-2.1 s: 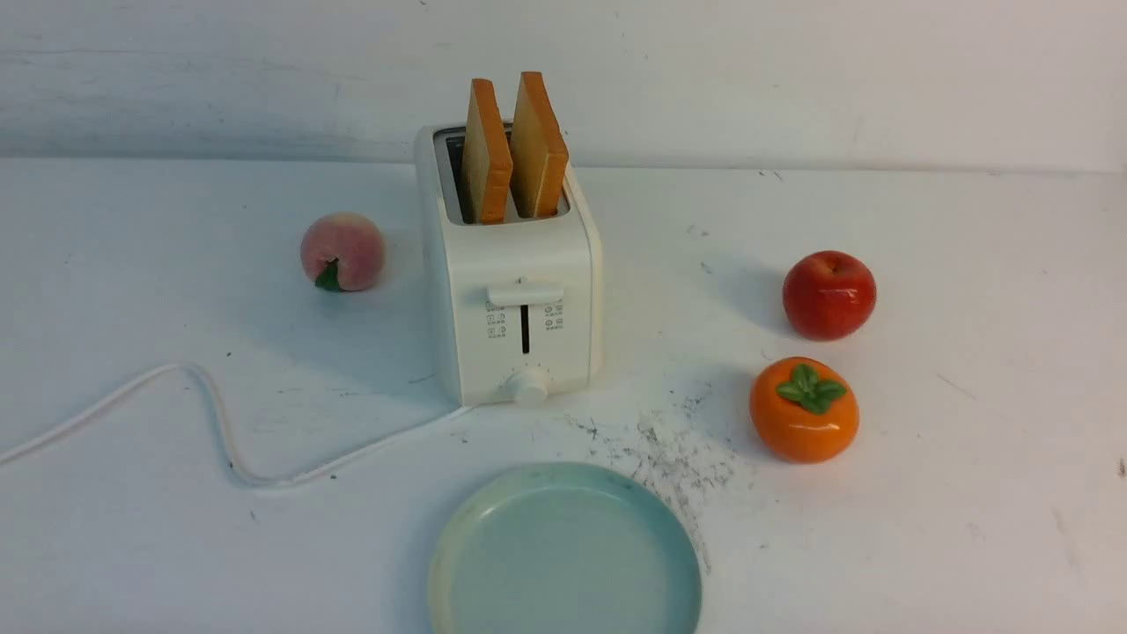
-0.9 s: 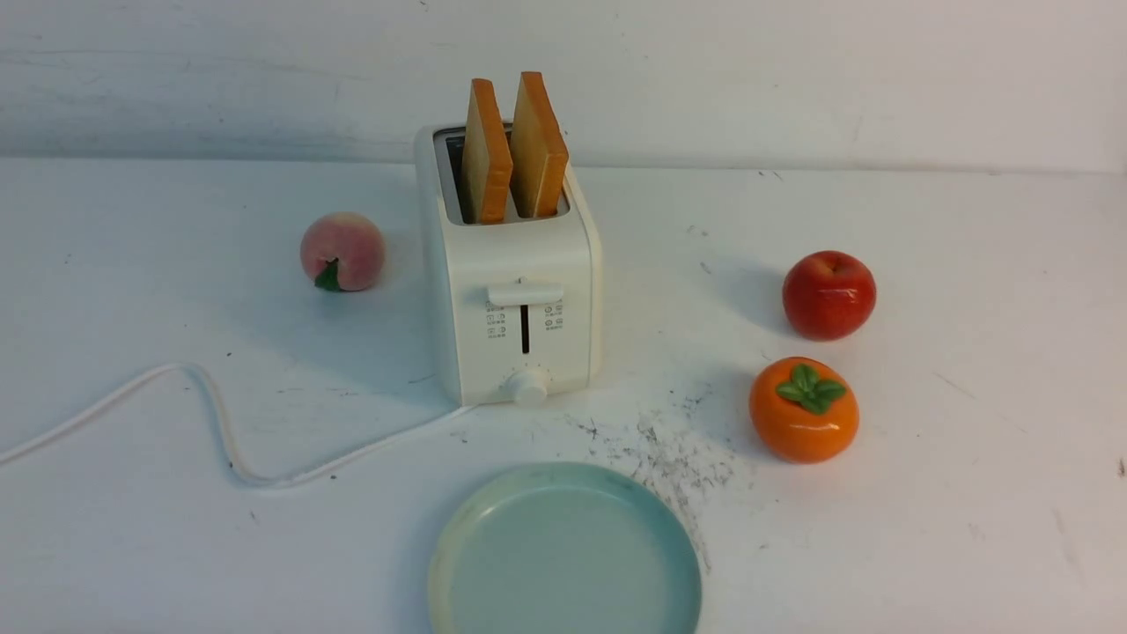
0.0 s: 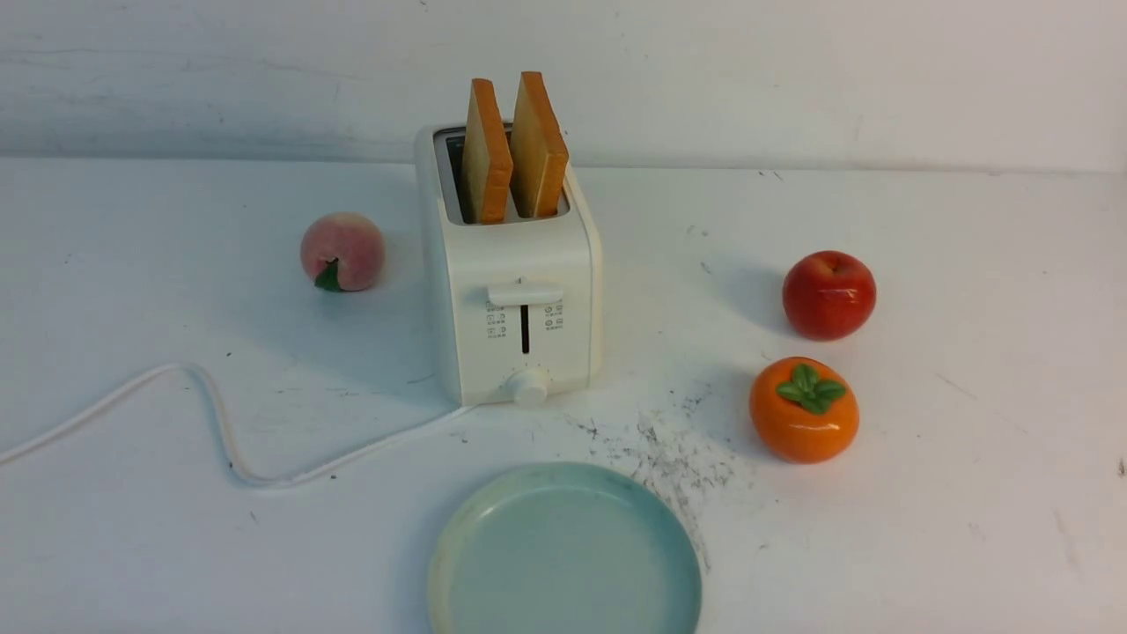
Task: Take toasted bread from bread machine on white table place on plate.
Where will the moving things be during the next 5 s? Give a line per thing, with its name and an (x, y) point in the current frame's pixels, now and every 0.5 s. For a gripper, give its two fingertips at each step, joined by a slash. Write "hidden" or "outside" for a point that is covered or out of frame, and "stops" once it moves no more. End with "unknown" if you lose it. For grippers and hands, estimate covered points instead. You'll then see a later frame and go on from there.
toast slice: (539, 151) (539, 151) (539, 151) (539, 151) (539, 151) (539, 151) (538, 151) (536, 148) (546, 106) hidden (787, 365)
robot's right gripper: outside outside outside (1083, 472)/(1085, 473) (699, 312)/(701, 312) (577, 153)/(596, 150) (538, 149)/(581, 144) (532, 170)/(565, 167) (599, 44)/(614, 40) outside (814, 429)/(831, 422)

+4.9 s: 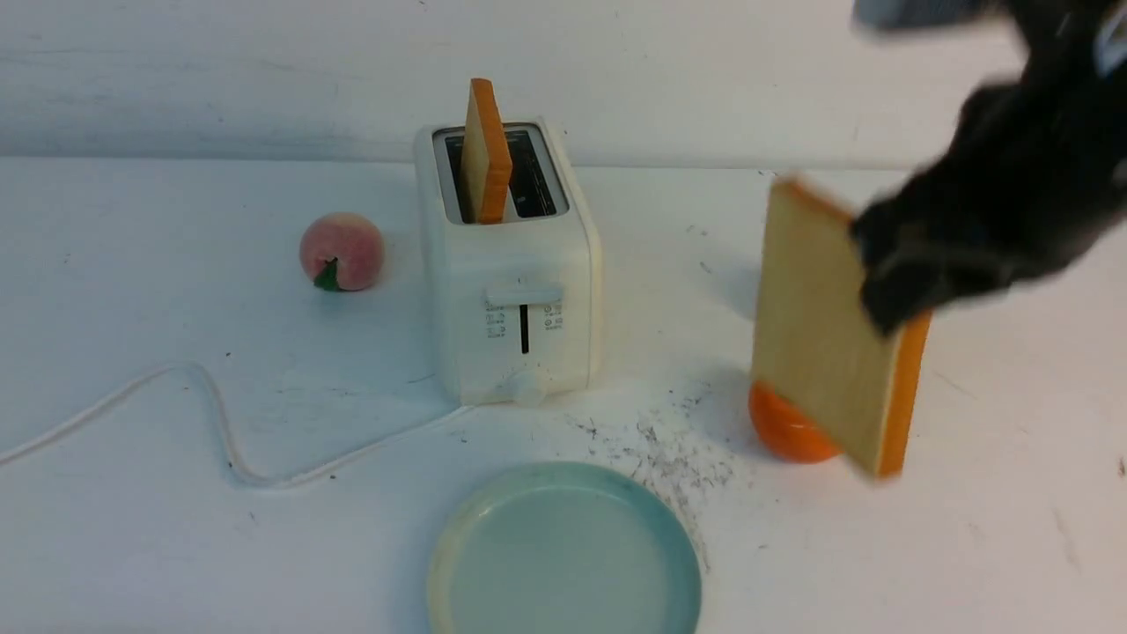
toast slice: (838, 326) (583, 519) (551, 549) (542, 560) (546, 544) (567, 558) (570, 572) stops
robot's left gripper: outside outside outside outside outside outside outside (92, 612)/(82, 588) (268, 364)/(268, 364) (459, 250)/(459, 250) (511, 155)/(511, 155)
robot's right gripper: (870, 298)/(889, 292) (637, 510)/(649, 505) (589, 538)/(601, 536) (587, 555)/(598, 554) (588, 542)/(607, 538) (612, 565)/(655, 546) (719, 454)/(770, 424) (959, 335)/(960, 335) outside outside outside

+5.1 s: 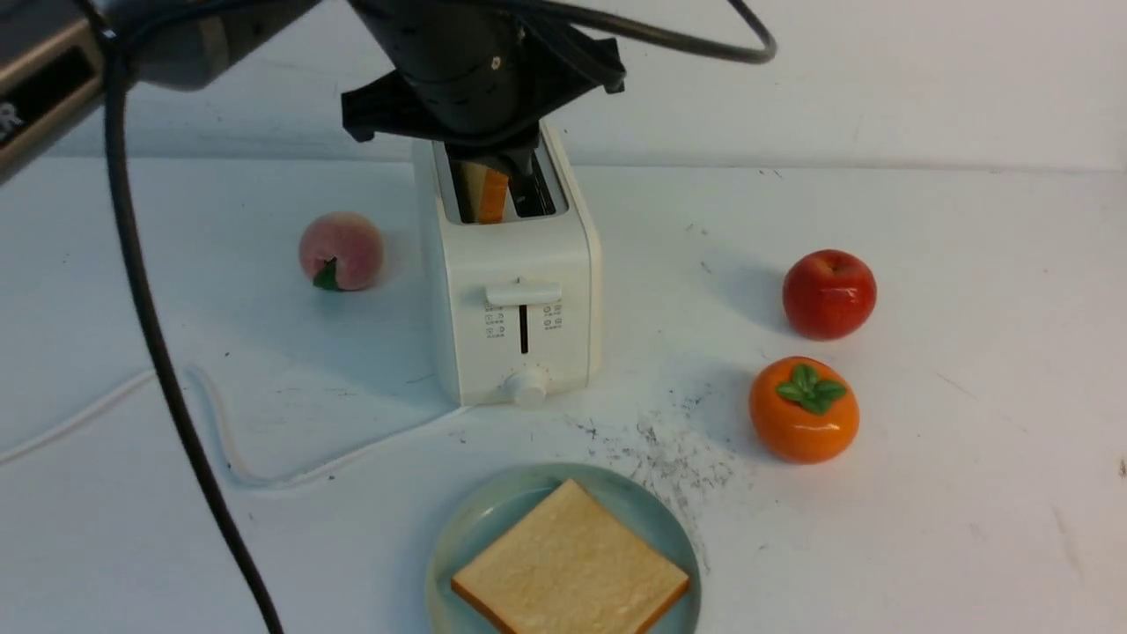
toast slice: (486, 155) (486, 155) (489, 155) (491, 155) (488, 155) (487, 155) (488, 155) (488, 155) (474, 34) (683, 273) (597, 528)
robot's left gripper: (517, 158)/(517, 158) (491, 196)/(500, 194) (455, 180)/(512, 173) (473, 151)/(522, 149) (462, 163)/(507, 162) (451, 172)/(518, 169) (458, 162)/(527, 158) (474, 170)/(524, 171) (474, 12)/(490, 11) (647, 34)/(674, 38) (565, 538)/(585, 550)

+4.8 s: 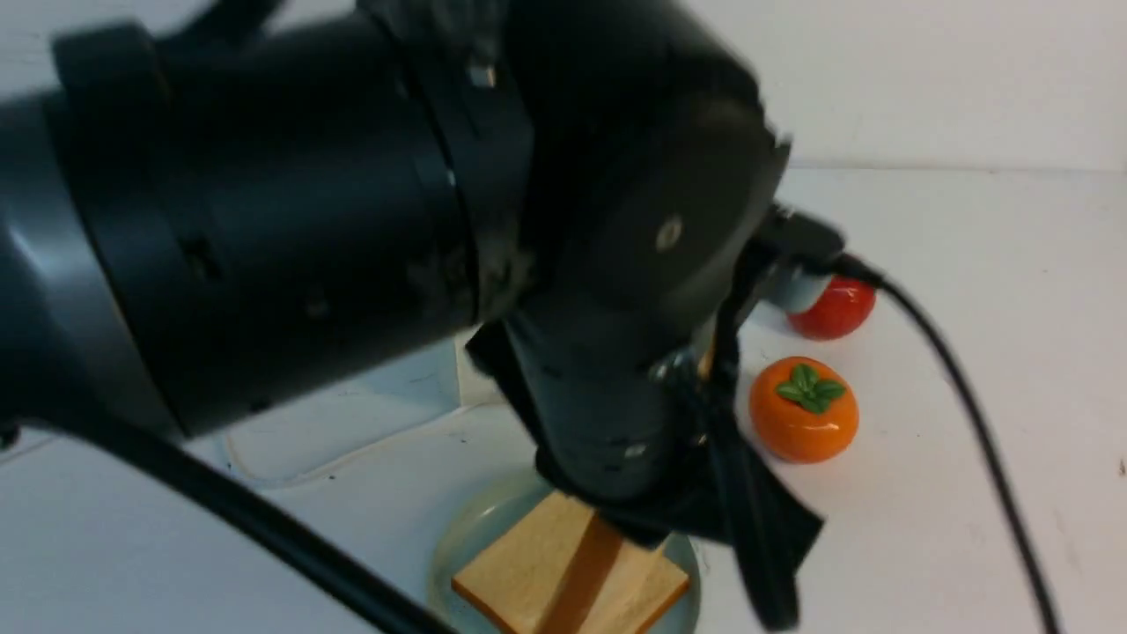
toast slice: (570, 574) (570, 574) (570, 574) (573, 576) (576, 578) (584, 582) (609, 593) stops
toast slice: (609, 532) (578, 521) (622, 521) (610, 532) (599, 543) (590, 553) (589, 563) (584, 568) stops
pale green plate: (565, 578) (565, 578) (565, 578) (568, 580) (572, 581) (581, 585) (611, 593) stops
robot's left gripper: (641, 487)/(661, 500) (553, 483)/(574, 490) (597, 488)/(615, 491) (615, 531)/(632, 535) (586, 523)/(603, 526) (519, 526)/(556, 536) (484, 532)/(549, 554) (430, 498)/(493, 517) (624, 568)/(624, 568) (549, 412)/(549, 412) (271, 360)/(271, 360)

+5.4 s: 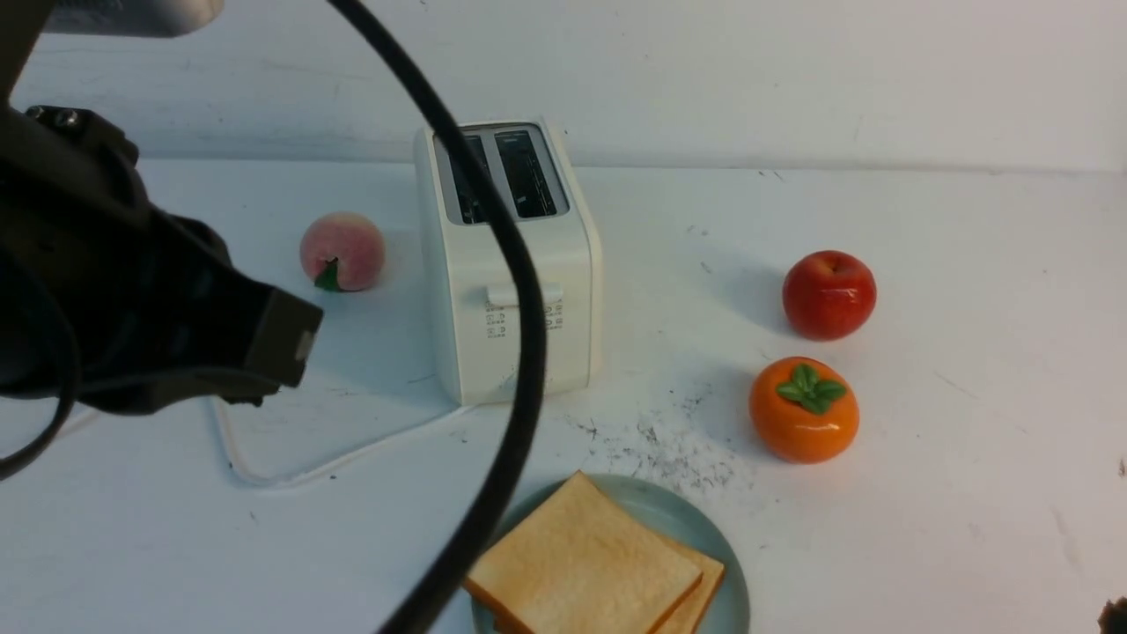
robot's left gripper: (265, 356)/(265, 356) (265, 338)/(265, 338) (268, 327)/(268, 327) (252, 283)/(252, 283) (122, 133)/(123, 133) outside (202, 603)/(202, 603) outside outside outside outside

